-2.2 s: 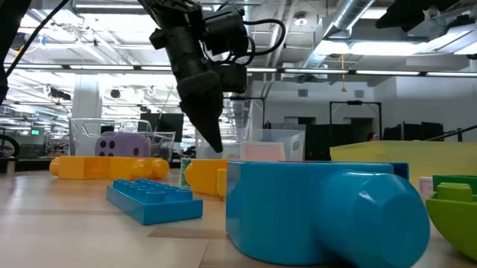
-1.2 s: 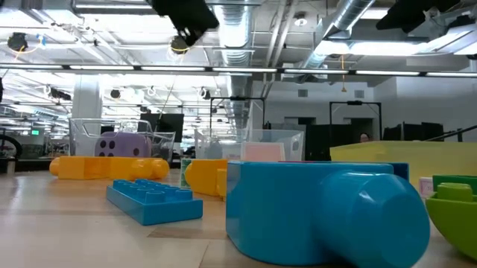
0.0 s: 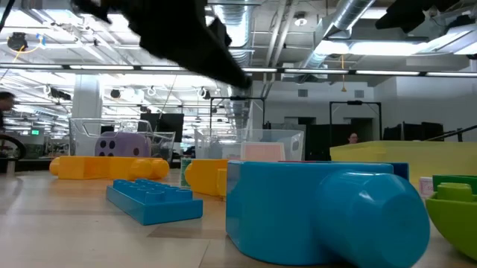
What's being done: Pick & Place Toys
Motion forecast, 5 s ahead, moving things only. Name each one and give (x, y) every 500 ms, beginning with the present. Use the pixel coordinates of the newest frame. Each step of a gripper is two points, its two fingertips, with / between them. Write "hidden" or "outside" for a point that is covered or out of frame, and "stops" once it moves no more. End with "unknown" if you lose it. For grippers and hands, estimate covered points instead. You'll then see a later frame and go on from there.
small orange toy block: (234, 184) (234, 184) (234, 184) (234, 184) (234, 184) (234, 184) (249, 149) hidden hidden hidden hidden
robot's left gripper: (247, 80)/(242, 76) (239, 135)/(232, 135) (247, 135)/(238, 137) (237, 163)/(226, 168) (235, 166)/(224, 170) (237, 186)/(228, 192) (238, 169)/(237, 169) outside outside outside outside
robot's right gripper: (387, 16)/(377, 27) (387, 16)/(377, 27) (388, 17)/(377, 28) (388, 17)/(378, 28) (388, 17)/(378, 28) (388, 17)/(378, 28) (388, 18)/(378, 29) outside/(363, 6) outside outside outside

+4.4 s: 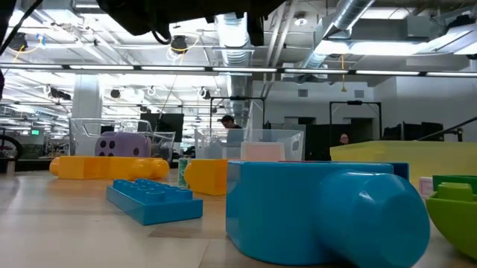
small orange toy block: hidden hidden hidden hidden hidden hidden hidden (361, 61) (350, 95) (347, 122) (348, 138)
robot's left gripper: outside outside outside outside outside outside outside (264, 33)/(267, 24) stops
robot's right gripper: outside outside outside outside outside outside (349, 3)/(349, 5) (353, 59)/(361, 61) (347, 104)/(356, 105) (339, 124)/(349, 122) (344, 141)/(353, 139)

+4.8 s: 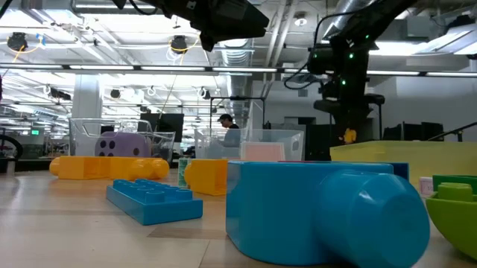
robot's left gripper: (265, 32)/(267, 23) (265, 32)/(267, 23) (265, 32)/(267, 23) (265, 32)/(267, 23) (265, 31)/(267, 23) (265, 31)/(267, 23) (265, 31)/(267, 23) (264, 33)/(267, 24) (259, 43)/(261, 35) (259, 42)/(260, 35) (259, 32)/(259, 25)
robot's right gripper: (343, 136)/(352, 134) (343, 141)/(351, 139) (342, 141)/(351, 140) (339, 143)/(348, 142) (343, 153)/(352, 151) (342, 154)/(351, 152) (339, 150)/(351, 148) (330, 120)/(342, 120) (337, 126)/(347, 124) (361, 86)/(366, 93) (376, 43)/(374, 56)

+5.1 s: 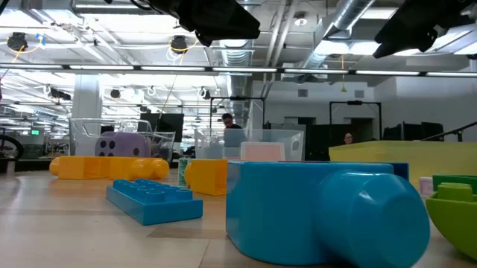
robot's left gripper: (259, 32)/(258, 24) (247, 24)/(240, 9) (210, 13)/outside (89, 88)/(68, 53) outside outside outside outside outside outside outside
robot's right gripper: (376, 42)/(374, 56) (378, 43)/(376, 57) (380, 42)/(377, 56) (381, 42)/(378, 56) (383, 42)/(379, 57) (383, 42)/(379, 57) (385, 42)/(380, 57) stops

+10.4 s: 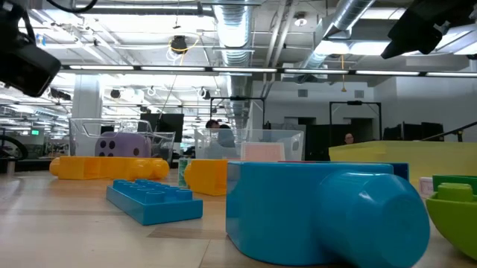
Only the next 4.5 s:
pink and white box: hidden hidden hidden hidden (0, 173) (2, 176) (4, 178) (5, 178) (9, 179) (11, 180)
robot's right gripper: (389, 39)/(383, 56) (389, 39)/(383, 56) (389, 39)/(383, 56) (389, 39)/(383, 56) (389, 39)/(383, 56) (389, 38)/(382, 55) (389, 39)/(383, 56) (389, 39)/(383, 56) (390, 41)/(384, 58) (394, 49)/(388, 64)

